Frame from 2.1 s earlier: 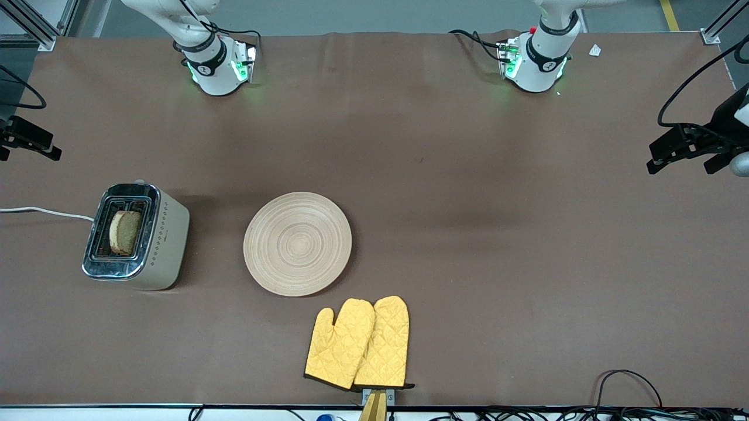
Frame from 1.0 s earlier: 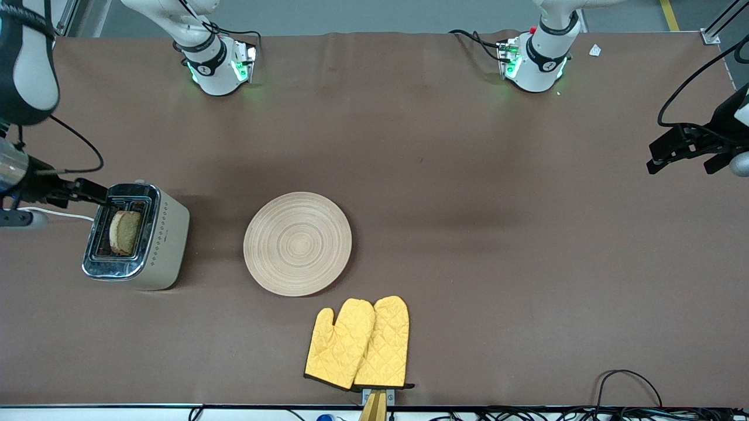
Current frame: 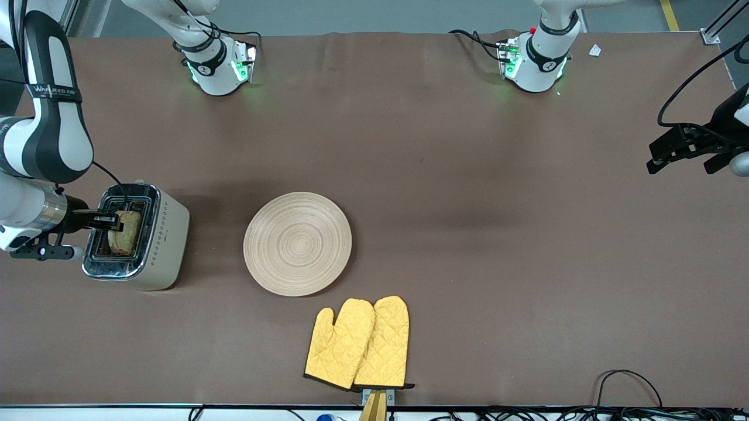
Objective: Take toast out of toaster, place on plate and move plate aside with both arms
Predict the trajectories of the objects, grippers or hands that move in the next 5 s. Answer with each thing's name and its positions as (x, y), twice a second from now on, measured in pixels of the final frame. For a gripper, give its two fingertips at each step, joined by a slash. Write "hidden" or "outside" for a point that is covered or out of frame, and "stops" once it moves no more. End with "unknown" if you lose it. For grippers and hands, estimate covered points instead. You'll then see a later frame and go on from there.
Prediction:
slice of toast: (126, 233) (147, 234) (168, 235) (217, 242) (279, 252) (281, 248) stops
robot's left gripper: (651, 170)/(704, 170) (651, 170)/(704, 170) (652, 170)/(705, 170) (655, 170)/(708, 170) (655, 170)/(708, 170) (655, 170)/(708, 170) (654, 170)/(706, 170) (654, 170)/(707, 170) (637, 169)/(687, 170) (535, 200)/(566, 205) (416, 241)/(439, 239)
robot's right gripper: (111, 227)/(121, 227) (93, 219)/(96, 219) (119, 219)/(122, 219) (195, 233)/(198, 233) (268, 242)/(270, 243) (283, 234)/(286, 235) (276, 233)/(278, 233) (241, 225)/(259, 229) (168, 213)/(197, 218) (71, 185)/(107, 187) (16, 175)/(62, 175)

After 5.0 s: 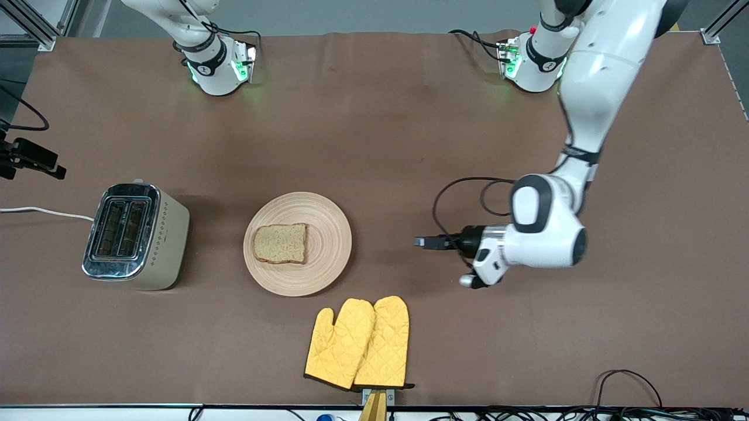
slice of toast: (280, 243) (280, 243) (280, 243) (280, 245) (306, 245) (392, 244) (479, 242) (511, 242) (518, 241) stops
round wooden plate: (297, 243) (297, 243) (297, 243) (297, 245) (324, 245) (412, 244) (501, 242) (533, 242) (539, 242) stops
robot's left gripper: (415, 241)/(437, 239) (350, 241)/(371, 237) (334, 237)/(353, 235) (337, 236)/(343, 236) (345, 246)/(347, 246) (426, 248)/(427, 249) (548, 245)/(548, 246) (590, 241)/(590, 242) (600, 242)/(602, 248) (646, 251)/(668, 269) (627, 239)/(668, 254)
robot's right gripper: (16, 175)/(62, 175) (16, 174)/(64, 173) (20, 175)/(69, 173) (27, 176)/(76, 173) stops

